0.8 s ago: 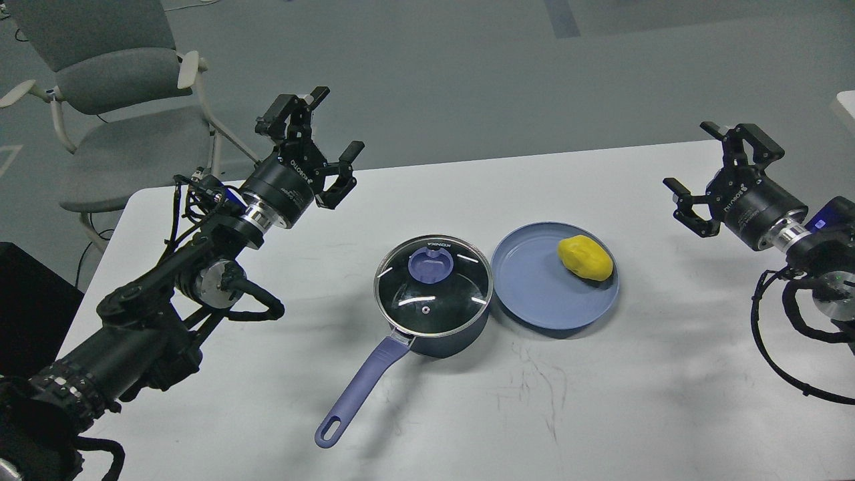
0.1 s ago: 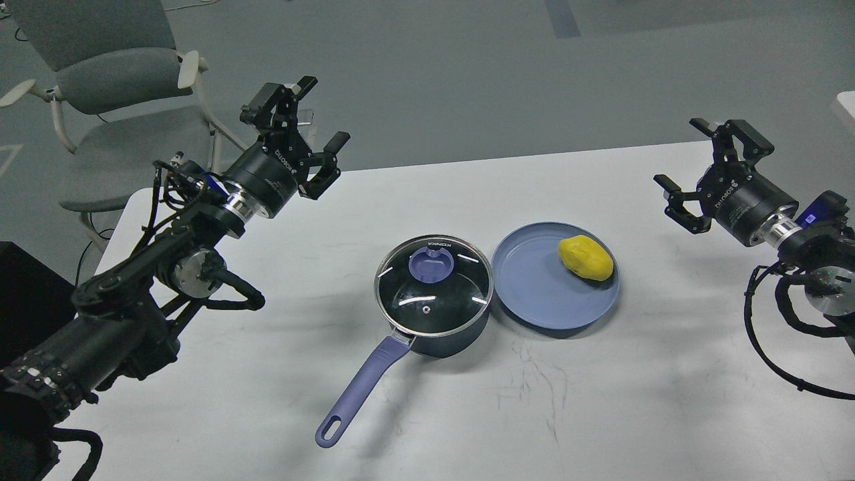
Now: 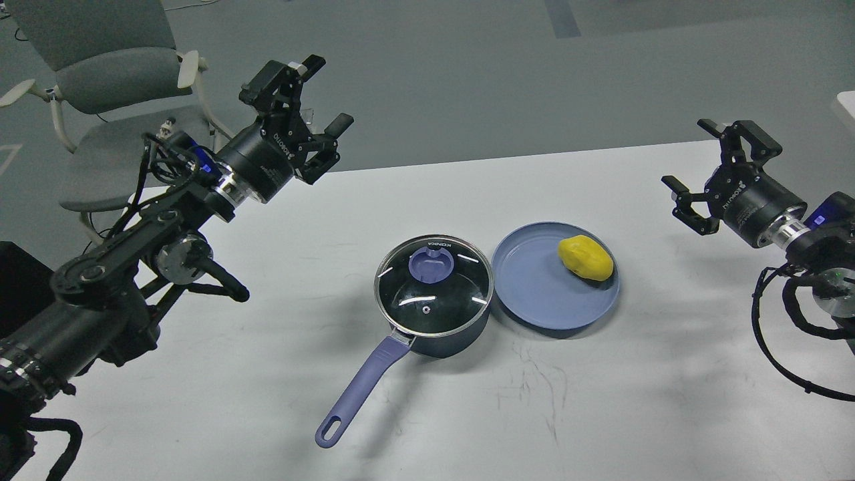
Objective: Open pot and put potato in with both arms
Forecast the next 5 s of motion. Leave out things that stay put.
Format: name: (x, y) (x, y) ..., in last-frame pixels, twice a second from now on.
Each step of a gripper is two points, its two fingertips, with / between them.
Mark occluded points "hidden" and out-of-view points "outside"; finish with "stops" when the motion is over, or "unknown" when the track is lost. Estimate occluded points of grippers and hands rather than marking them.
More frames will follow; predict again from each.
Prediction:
glass lid with blue knob: (433, 285) (433, 285) (433, 285) (433, 285) (428, 271) (298, 250) (223, 290) (216, 323) (219, 331) stops
robot's left gripper: (315, 51)/(345, 106) (462, 189)/(433, 180) (460, 272)/(430, 233) (459, 286)/(436, 255) (456, 268)/(441, 248) (319, 216)/(299, 202) (230, 274)/(207, 266) (231, 309)/(201, 300) (238, 311)/(198, 298) (210, 128)/(202, 164) (228, 50)/(243, 102)
robot's right gripper: (706, 121)/(669, 173) (710, 132)/(675, 183) (714, 132)/(679, 183) (717, 131)/(681, 182) (715, 132)/(680, 183) (723, 127)/(687, 179) (725, 127)/(690, 179) (725, 127)/(690, 179) (732, 125)/(696, 178) (692, 66)/(678, 122) (567, 137)/(608, 139)

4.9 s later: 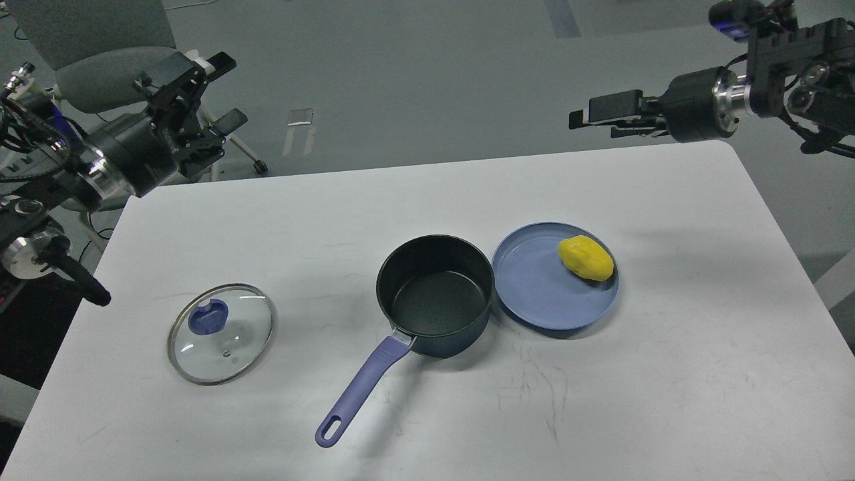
yellow potato: (585, 258) (585, 258) (585, 258) (585, 258) (584, 260) (534, 238) (465, 243) (438, 259) (434, 263) (433, 277) (430, 288)
robot's left gripper: (222, 50)/(238, 103) (241, 50)/(256, 103) stops
robot's right gripper: (577, 111)/(614, 126) (566, 225)/(603, 197) (572, 254)/(608, 225) (572, 273)/(606, 245) (585, 270)/(595, 262) (550, 237)/(559, 229) (455, 256)/(464, 249) (439, 267)/(449, 259) (429, 274)/(453, 260) (422, 275)/(456, 256) (418, 188)/(458, 183)

